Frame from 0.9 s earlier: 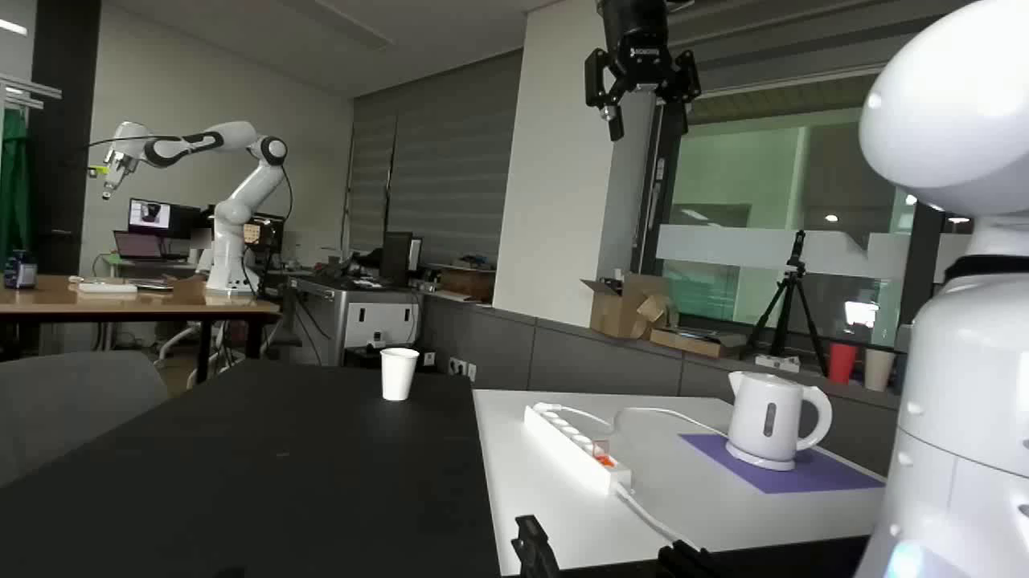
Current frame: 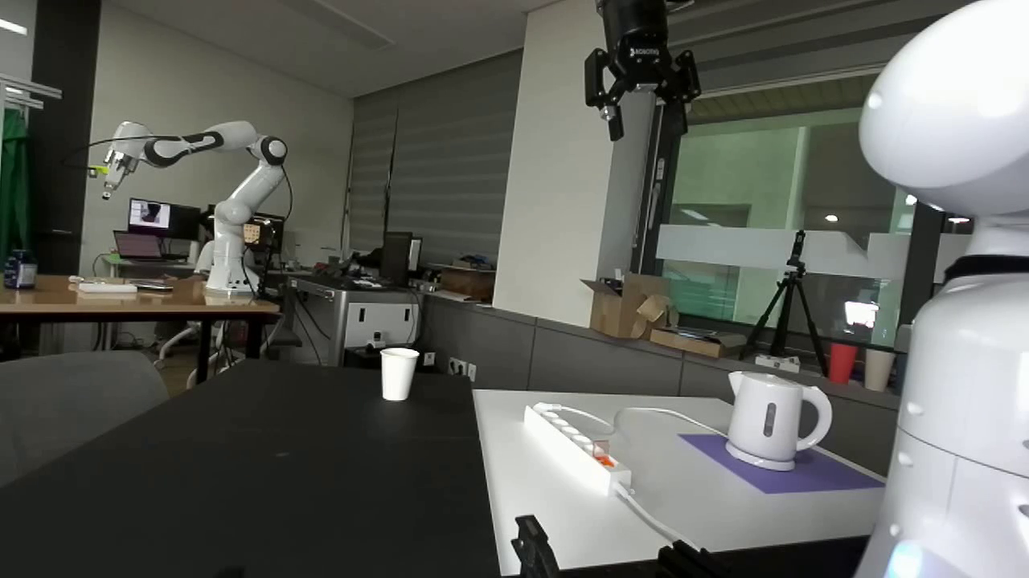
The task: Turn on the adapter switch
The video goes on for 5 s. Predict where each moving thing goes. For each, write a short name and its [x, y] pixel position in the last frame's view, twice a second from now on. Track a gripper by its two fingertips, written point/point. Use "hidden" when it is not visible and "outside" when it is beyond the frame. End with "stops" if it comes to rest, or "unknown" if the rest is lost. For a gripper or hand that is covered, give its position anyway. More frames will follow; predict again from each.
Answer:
gripper: [676, 135]/[618, 138] [666, 144]/[613, 148] [653, 204]/[612, 211] [650, 271]/[610, 280] [649, 273]/[609, 281] [649, 273]/[609, 281] [647, 275]/[608, 284] [634, 326]/[597, 337] [636, 401]/[599, 414] [640, 423]/[601, 435] [636, 422]/[598, 434]

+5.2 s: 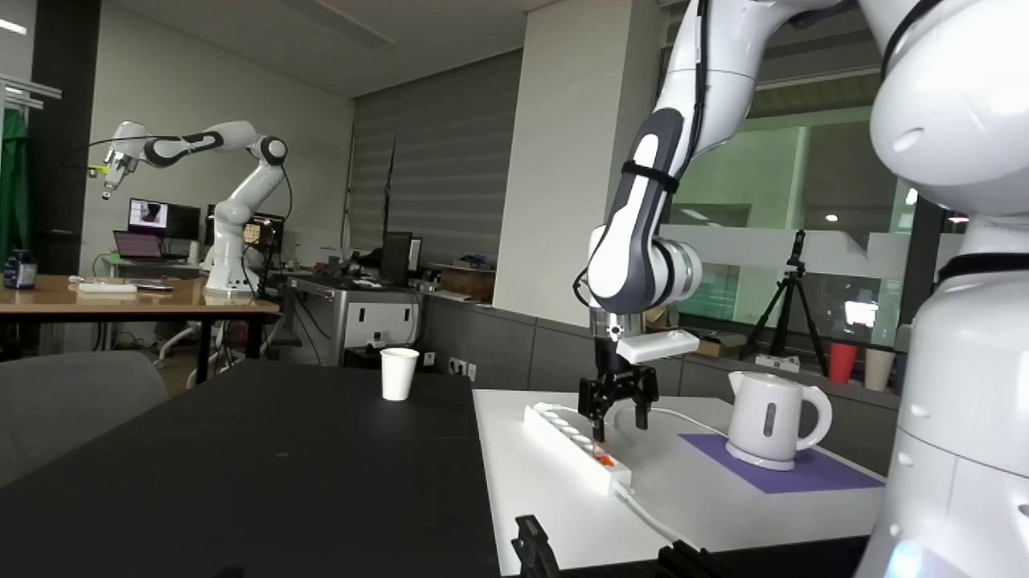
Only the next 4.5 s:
gripper: [638, 427]/[600, 439] [633, 448]/[611, 454] [616, 452]/[615, 453] [612, 458]/[611, 458] [609, 460]/[609, 460] [610, 460]/[609, 460] [605, 459]/[605, 459] [609, 459]/[608, 459] [595, 432]/[594, 432] [609, 406]/[600, 405]

